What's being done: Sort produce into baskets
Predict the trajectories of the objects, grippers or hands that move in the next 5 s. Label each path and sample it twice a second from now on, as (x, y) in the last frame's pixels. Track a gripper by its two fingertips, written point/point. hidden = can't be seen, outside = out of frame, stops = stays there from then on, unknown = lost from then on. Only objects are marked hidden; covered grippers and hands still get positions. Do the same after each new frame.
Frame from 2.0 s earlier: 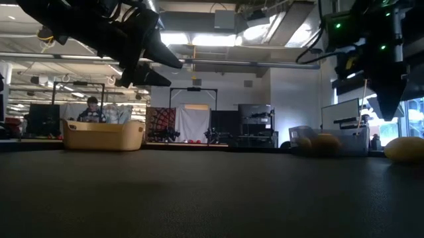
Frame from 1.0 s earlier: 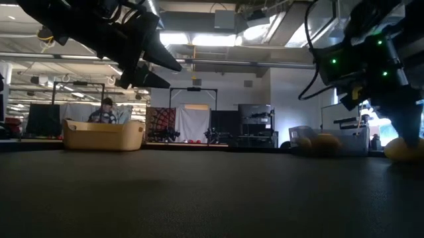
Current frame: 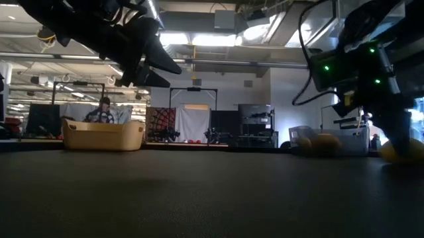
yellow lemon: (402, 151) (360, 129) (336, 117) (329, 117) (337, 125) (342, 133) (346, 141) (348, 145) stops
right gripper: (403, 157)/(397, 149) (361, 135)/(358, 130) (334, 119)/(337, 115) (325, 120)/(331, 115) (331, 126)/(340, 120) (331, 117)/(340, 112) (332, 109)/(340, 105) (347, 107)/(350, 105) (384, 116)/(374, 114) (407, 122)/(389, 120) outside

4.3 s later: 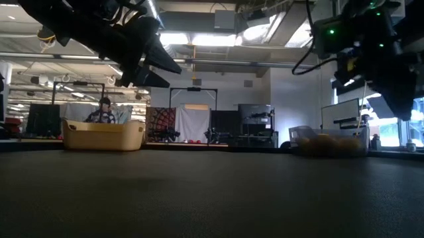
small green vegetable: hidden hidden hidden hidden (411, 151) (295, 131) (237, 91) (221, 64) (217, 57) (218, 55) (211, 58)
left gripper: (182, 71)/(170, 85) (182, 69)/(171, 84) (183, 67)/(172, 83) (184, 65)/(172, 82) (184, 66)/(172, 81) (184, 63)/(174, 79) (193, 63)/(184, 79) (210, 59)/(202, 78) (222, 48)/(213, 65) (222, 49)/(218, 59) (215, 53)/(213, 60)
right gripper: (407, 122)/(389, 120) outside outside outside (414, 155)/(409, 150) (297, 139)/(295, 133) (233, 97)/(234, 89) (217, 69)/(217, 63) (211, 60)/(212, 56) (212, 59)/(213, 54) (226, 73)/(227, 69)

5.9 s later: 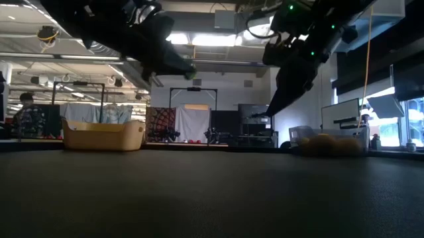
small green vegetable: (189, 69) (143, 100) (122, 116) hidden hidden hidden hidden hidden hidden hidden hidden
left gripper: (194, 67)/(193, 72) (149, 98)/(145, 102) (127, 115)/(123, 116) (124, 118)/(114, 117) (120, 106)/(111, 105) (82, 106)/(77, 105) outside outside outside outside outside
right gripper: (266, 116)/(269, 116) (263, 133)/(267, 133) (258, 137)/(262, 136) stops

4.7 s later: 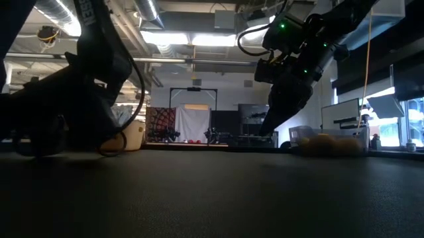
small green vegetable: hidden hidden hidden hidden hidden (58, 108) (105, 106) (122, 107) (115, 116) hidden hidden
left gripper: outside outside outside outside outside (61, 107)/(57, 108) (109, 105)/(104, 106) (126, 105)/(122, 107) (119, 114)/(114, 115) (124, 111)/(116, 111) (147, 93)/(139, 97)
right gripper: (258, 136)/(262, 135) (258, 136)/(262, 135) (260, 142)/(264, 141) (260, 142)/(264, 141) (259, 142)/(263, 141) (258, 142)/(262, 141) (253, 139)/(257, 139) (252, 138)/(256, 138) (251, 139)/(255, 138) (249, 136)/(253, 135) (290, 115)/(291, 110)

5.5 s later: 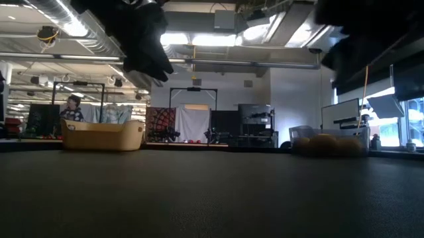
small green vegetable: hidden hidden hidden hidden hidden hidden hidden (326, 81) (281, 58) (256, 30) (231, 1)
left gripper: (173, 72)/(167, 81) (173, 74)/(167, 83) (173, 76)/(166, 85) (173, 78)/(166, 87) (173, 78)/(166, 87) (174, 77)/(168, 87) (177, 85)/(169, 94) (191, 79)/(181, 94) (209, 50)/(203, 70) (219, 25)/(219, 42) (229, 0)/(235, 14)
right gripper: (341, 89)/(338, 81) outside outside outside outside outside outside (326, 87)/(322, 79) (280, 63)/(278, 56) (254, 32)/(254, 28) (228, 2)/(229, 0)

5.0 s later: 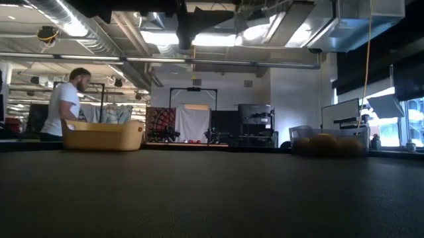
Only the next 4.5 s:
small green vegetable: (231, 1) (230, 3) (229, 4) (230, 7) (236, 22) (211, 23) (201, 31) (162, 49) (134, 83) (118, 111)
left gripper: (229, 0)/(235, 14) (232, 0)/(235, 10) (234, 1)/(234, 9) (232, 5)/(231, 13) (237, 19)/(236, 27) (216, 19)/(214, 28) (207, 30)/(203, 37) (168, 48)/(163, 55) (140, 83)/(134, 86) (125, 113)/(117, 113)
right gripper: (228, 2)/(229, 0) (227, 3)/(228, 0) (227, 5)/(228, 0) (228, 8)/(230, 0) (236, 19)/(240, 11) (260, 34)/(262, 30) (260, 34)/(262, 30) (260, 35)/(262, 31) (260, 36)/(263, 32) (259, 43)/(261, 39)

